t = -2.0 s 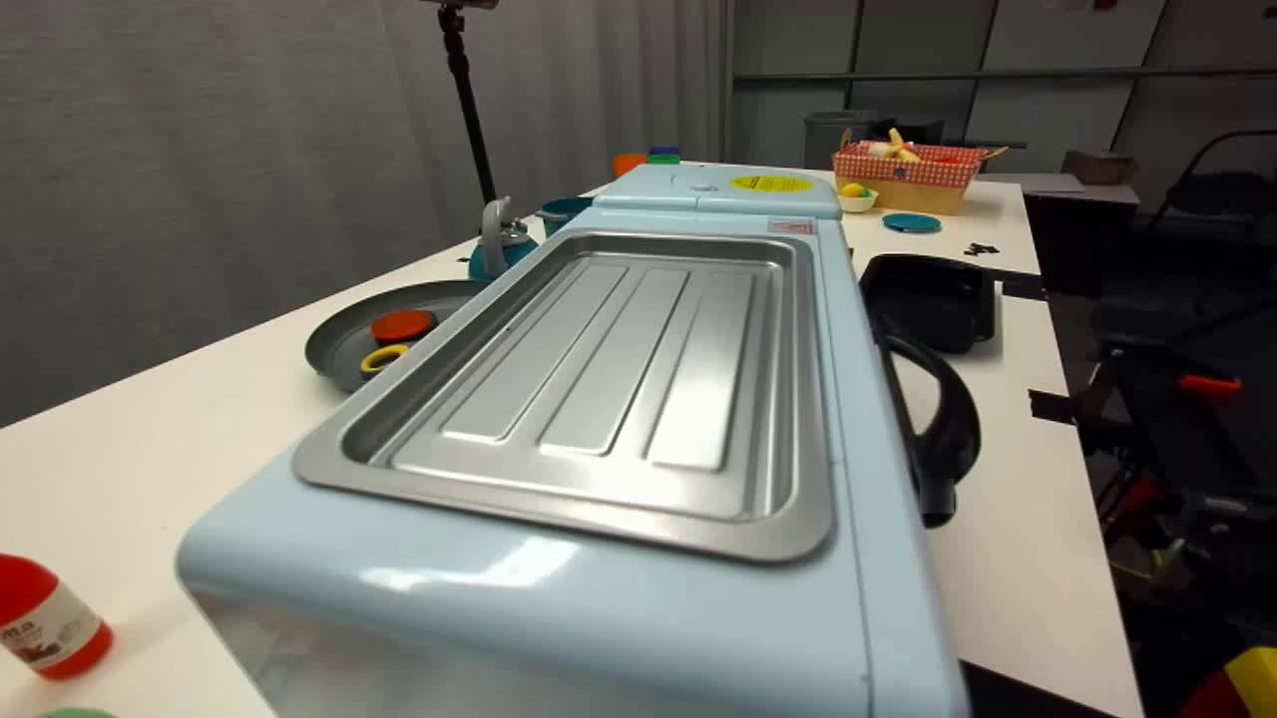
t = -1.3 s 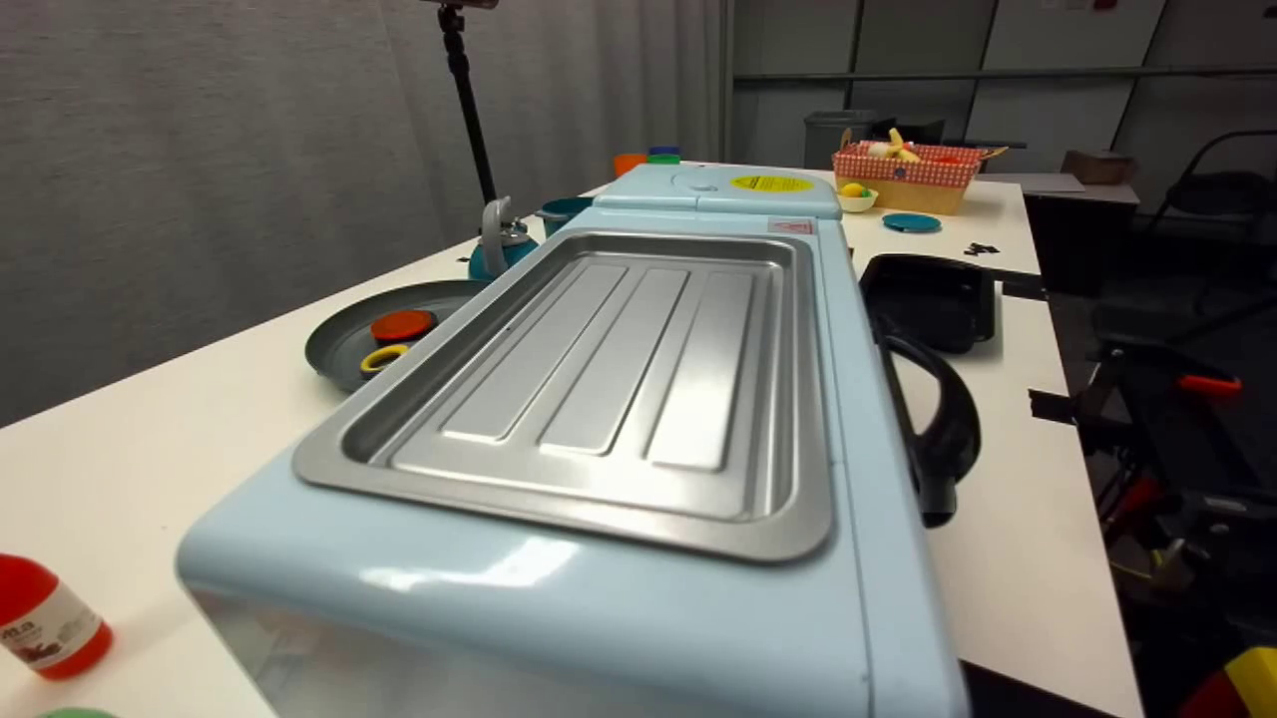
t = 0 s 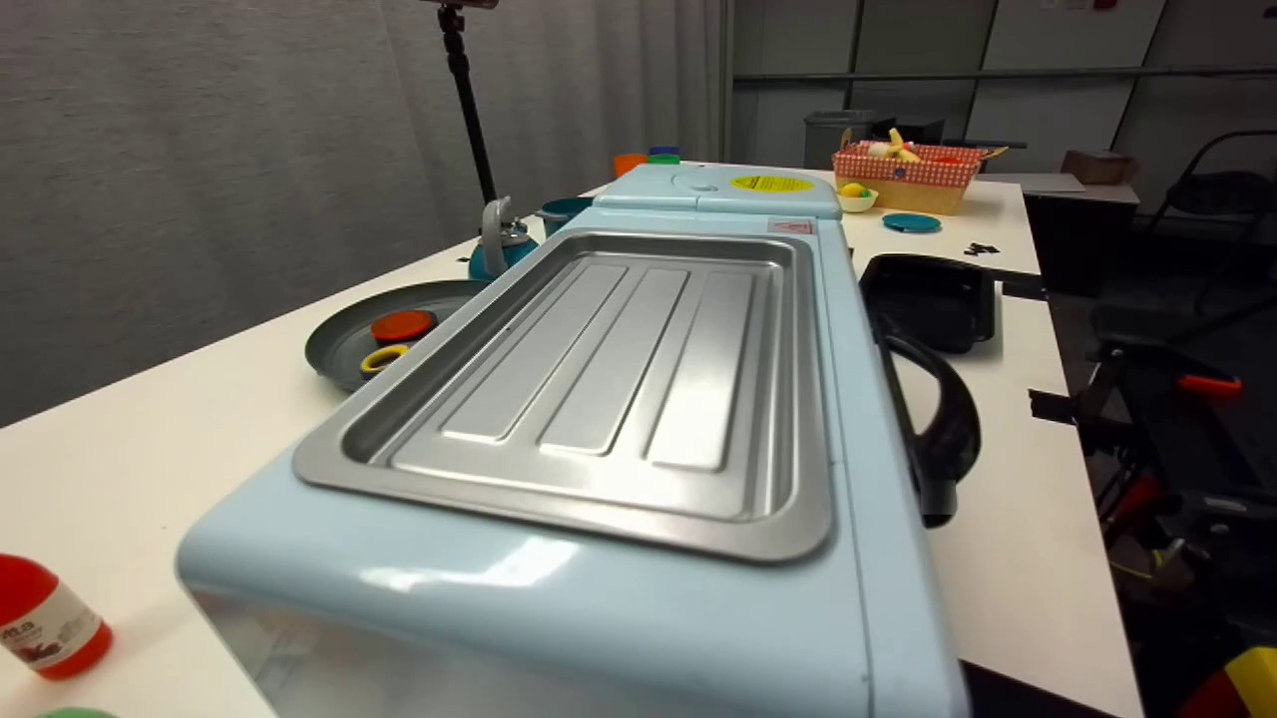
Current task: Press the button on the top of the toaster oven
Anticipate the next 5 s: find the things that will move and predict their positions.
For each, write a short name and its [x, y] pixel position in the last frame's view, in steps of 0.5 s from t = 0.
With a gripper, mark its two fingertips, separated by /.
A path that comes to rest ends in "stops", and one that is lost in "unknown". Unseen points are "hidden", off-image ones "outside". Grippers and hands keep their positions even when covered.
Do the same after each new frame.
gripper: outside outside outside outside [777, 34]/[771, 37] [737, 81]/[727, 91] [726, 108]/[715, 123] [726, 111]/[716, 126] [725, 113]/[717, 129] [718, 140]/[714, 151] [703, 165]/[702, 165]

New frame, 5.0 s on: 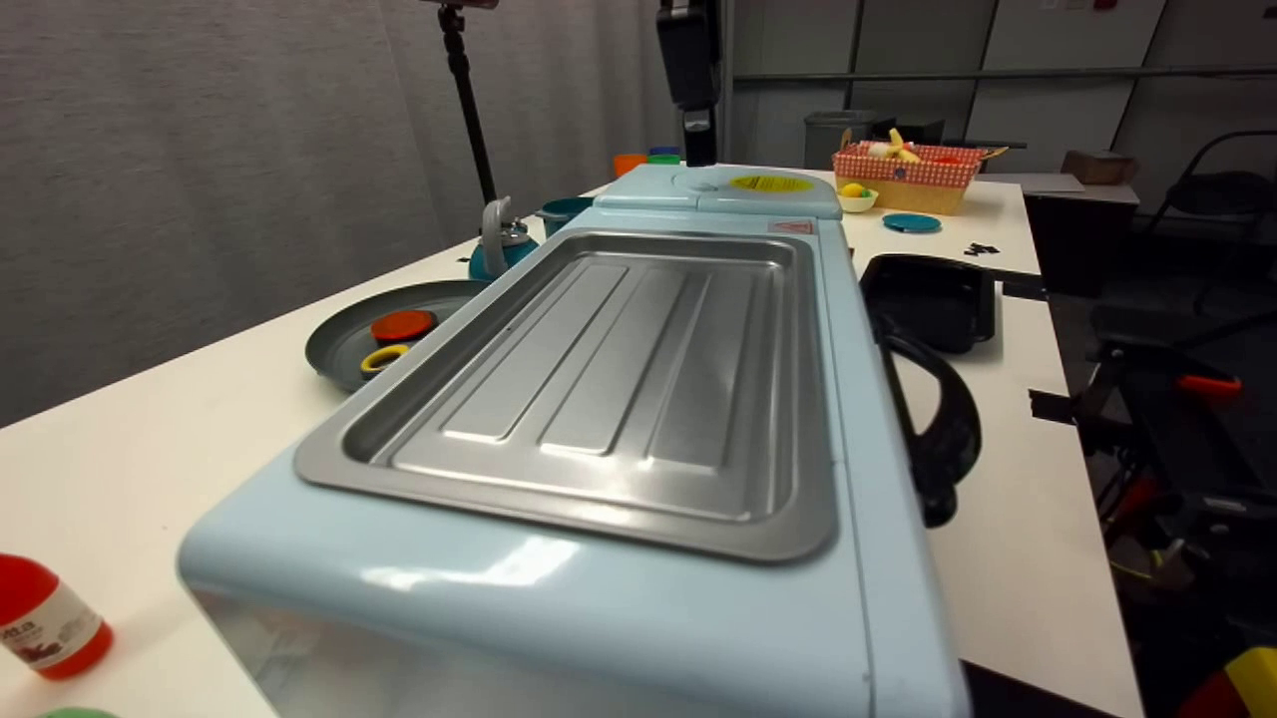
gripper: [703, 165]/[702, 165] [704, 177]/[704, 177] [704, 184]/[704, 184] [704, 185]/[704, 185] [705, 190]/[705, 190] [706, 189]/[706, 189] [719, 194]/[719, 194] [742, 166]/[742, 166] [730, 99]/[730, 100] [738, 62]/[741, 75] [767, 25]/[778, 45]

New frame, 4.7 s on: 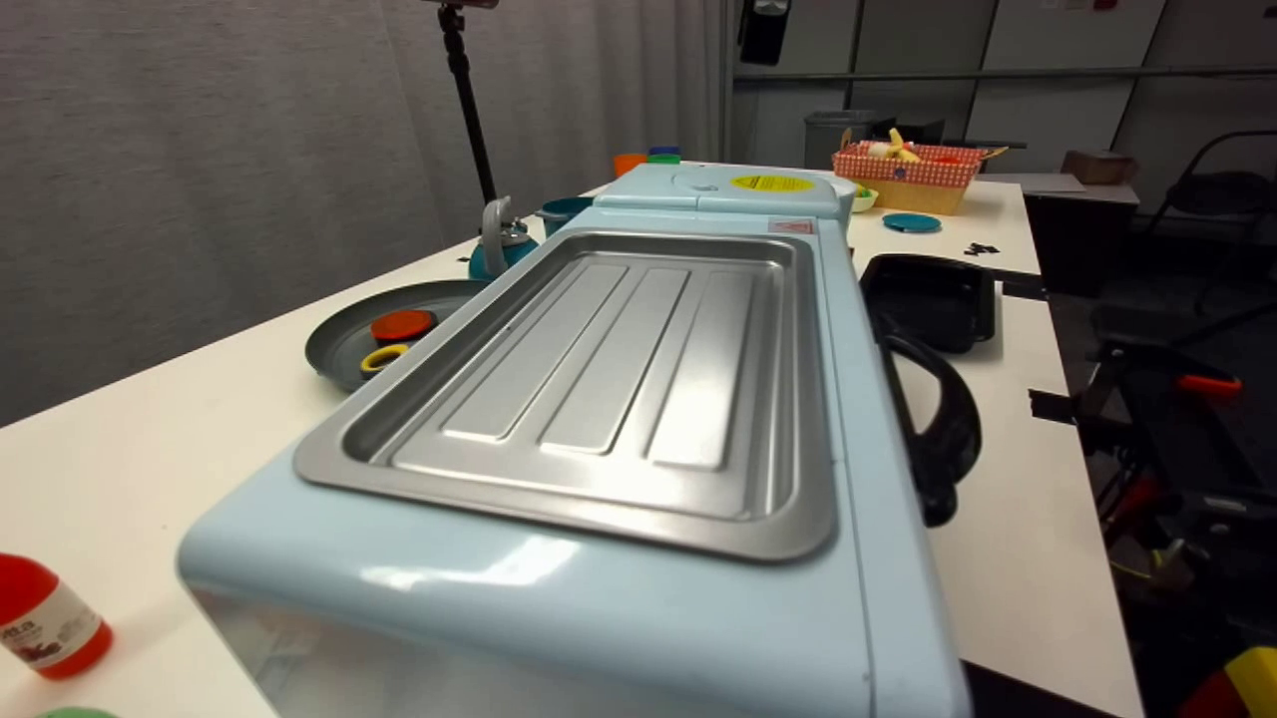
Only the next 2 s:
gripper: [751, 46]/[757, 64] [782, 19]/[795, 40] [792, 24]/[807, 46] stops

